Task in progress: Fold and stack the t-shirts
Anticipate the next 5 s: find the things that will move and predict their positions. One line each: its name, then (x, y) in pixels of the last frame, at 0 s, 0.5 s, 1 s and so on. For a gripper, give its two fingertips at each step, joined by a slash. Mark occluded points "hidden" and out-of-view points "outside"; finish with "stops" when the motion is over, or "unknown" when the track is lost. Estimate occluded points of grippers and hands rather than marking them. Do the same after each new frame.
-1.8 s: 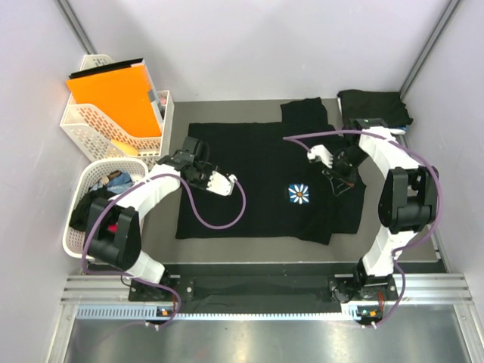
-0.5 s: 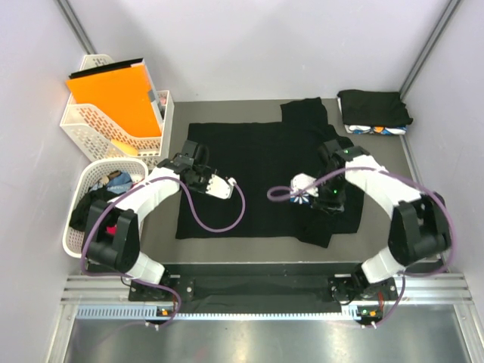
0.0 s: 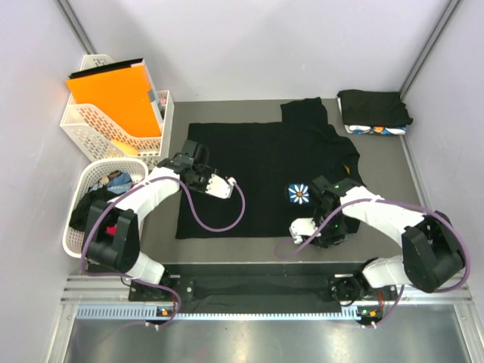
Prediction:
robot's left gripper: (201, 174)/(198, 183) (200, 170)/(198, 179) (201, 169)/(198, 177) (202, 170)/(200, 179) (204, 170)/(201, 178) (204, 170)/(202, 178) (204, 166)/(202, 174) (207, 164)/(204, 172) (209, 164)/(206, 172) (209, 164)/(206, 172) (211, 167)/(208, 175)
robot's right gripper: (335, 243)/(330, 233) (328, 246)/(322, 236) (323, 239)/(323, 239) (315, 222)/(315, 222) (301, 214)/(301, 214) (294, 209)/(291, 198) (312, 174)/(314, 166) (320, 194)/(320, 188) (324, 200)/(324, 193) (327, 200)/(328, 194) (322, 202)/(322, 196)

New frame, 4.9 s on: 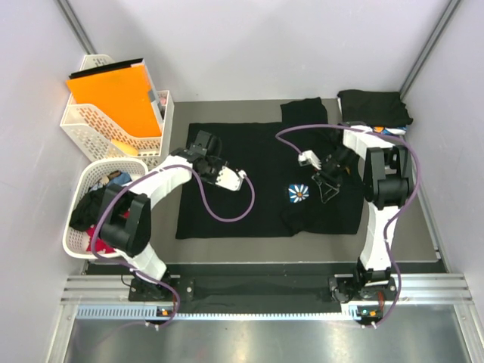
robot's left gripper: (210, 166)/(207, 174) (217, 170)/(216, 178) (217, 173)/(216, 181) (217, 174)/(216, 182) (217, 174)/(215, 182) (217, 174)/(216, 182) (217, 174)/(216, 182) (211, 166)/(209, 183) (191, 209)/(190, 231) (185, 221)/(185, 242) (183, 227)/(183, 247)
robot's right gripper: (323, 202)/(323, 195) (325, 201)/(325, 194) (328, 207)/(328, 200) (320, 196)/(320, 189) (319, 201)/(320, 199) (319, 190)/(319, 190) (321, 185)/(321, 185) (329, 198)/(329, 198) (334, 194)/(334, 194) (335, 186)/(335, 186) (333, 187)/(333, 187)

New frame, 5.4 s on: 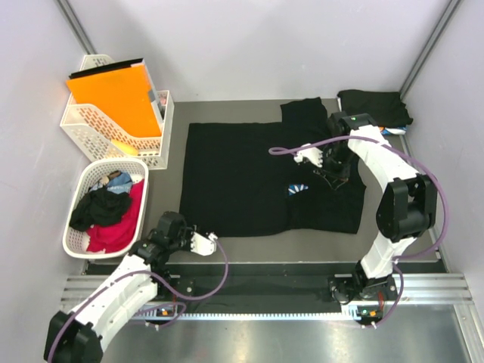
black t-shirt with daisy print: (271, 174) (272, 172) (274, 166) (277, 159) stops
robot's left gripper: (185, 230)/(185, 232) (184, 228)/(184, 228) (190, 198)/(190, 198) (186, 181)/(186, 181) (189, 181)/(189, 181) (190, 181)/(190, 181) (191, 180)/(191, 180) (192, 178)/(192, 178) (190, 174)/(190, 174) stops
robot's right gripper: (333, 187)/(333, 187) (338, 185)/(338, 185) (351, 170)/(351, 170) (371, 171)/(371, 171) (365, 154)/(365, 154) (351, 142)/(351, 142) (339, 141)/(339, 141) (334, 136)/(334, 136) (328, 134)/(328, 134) (328, 130)/(328, 130) (323, 128)/(323, 128)

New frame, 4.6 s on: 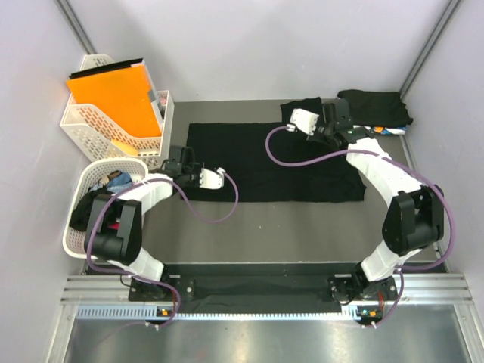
robot's left gripper: (191, 174)/(191, 174) (191, 171)/(191, 171) (191, 171)/(191, 171) (190, 172)/(190, 172) (191, 172)/(191, 172) (191, 159)/(190, 181) (189, 147)/(192, 170) (191, 150)/(193, 173) (192, 148)/(194, 170) stops
robot's right gripper: (327, 129)/(327, 129) (322, 128)/(322, 128) (321, 132)/(321, 132) (321, 131)/(321, 131) (324, 125)/(324, 125) (323, 127)/(323, 127) (322, 127)/(322, 127) (321, 126)/(321, 126) (323, 114)/(323, 114) (320, 148)/(325, 136) (344, 143)/(353, 131)

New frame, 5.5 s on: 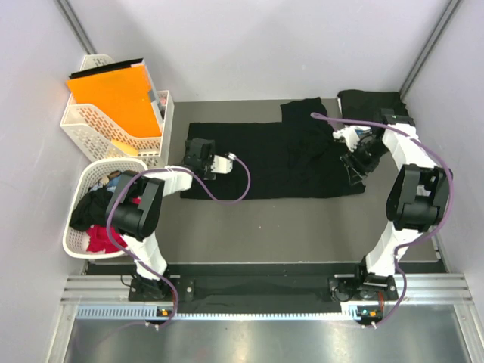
robot's left gripper: (191, 145)/(192, 167) (191, 148)/(193, 170) (191, 149)/(193, 172) (192, 148)/(193, 170) (194, 147)/(194, 169) (194, 146)/(194, 169) (196, 141)/(198, 163) (189, 123)/(201, 145) (190, 134)/(199, 157) stops
robot's right gripper: (352, 182)/(358, 175) (349, 189)/(354, 183) (354, 184)/(359, 178) (354, 186)/(354, 186) (358, 193)/(359, 192) (362, 185)/(365, 181) (334, 145)/(339, 140) (299, 149)/(303, 144) (287, 144)/(291, 139) (288, 147)/(291, 143) (290, 144)/(290, 144)

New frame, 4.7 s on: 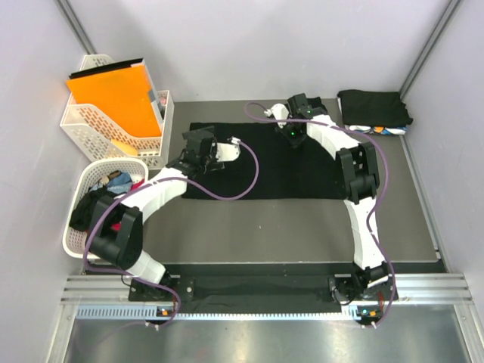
robot's left gripper: (192, 134)/(200, 158) (193, 136)/(200, 160) (194, 135)/(201, 158) (194, 134)/(201, 158) (195, 135)/(202, 158) (196, 135)/(202, 159) (197, 135)/(203, 158) (200, 135)/(205, 159) (203, 135)/(208, 159) stops
robot's right gripper: (289, 145)/(290, 144) (290, 144)/(291, 142) (290, 147)/(290, 147) (287, 145)/(287, 145) (283, 143)/(283, 143) (283, 146)/(283, 145) (282, 151)/(288, 142) (308, 128)/(308, 128) (315, 142)/(315, 142) stops

